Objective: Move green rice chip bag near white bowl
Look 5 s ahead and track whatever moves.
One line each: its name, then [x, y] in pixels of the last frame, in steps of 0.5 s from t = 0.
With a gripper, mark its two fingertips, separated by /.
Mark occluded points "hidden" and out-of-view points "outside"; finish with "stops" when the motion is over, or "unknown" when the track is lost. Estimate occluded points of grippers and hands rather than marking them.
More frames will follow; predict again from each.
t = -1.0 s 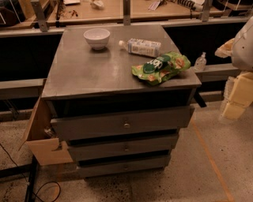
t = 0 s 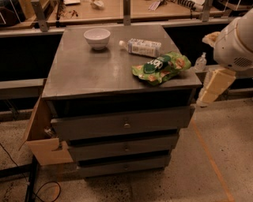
green rice chip bag: [161, 68] [162, 68] [162, 68] [161, 67] [159, 64] [152, 58] [141, 49] [132, 43] [122, 34] [114, 36] [106, 37]
robot gripper: [203, 40]/[200, 105] [188, 38]/[187, 94] [173, 36]/[173, 82] [162, 37]/[162, 74] [157, 48]/[159, 70] [150, 46]/[152, 56] [140, 39]/[141, 46] [130, 35]/[131, 41] [119, 26]/[121, 31] [111, 28]/[112, 33] [104, 29]/[104, 34]

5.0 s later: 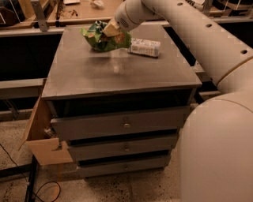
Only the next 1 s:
green rice chip bag: [106, 37] [110, 56] [110, 56]
robot gripper: [104, 29]/[104, 34] [105, 31]/[103, 40] [109, 34]/[106, 44]

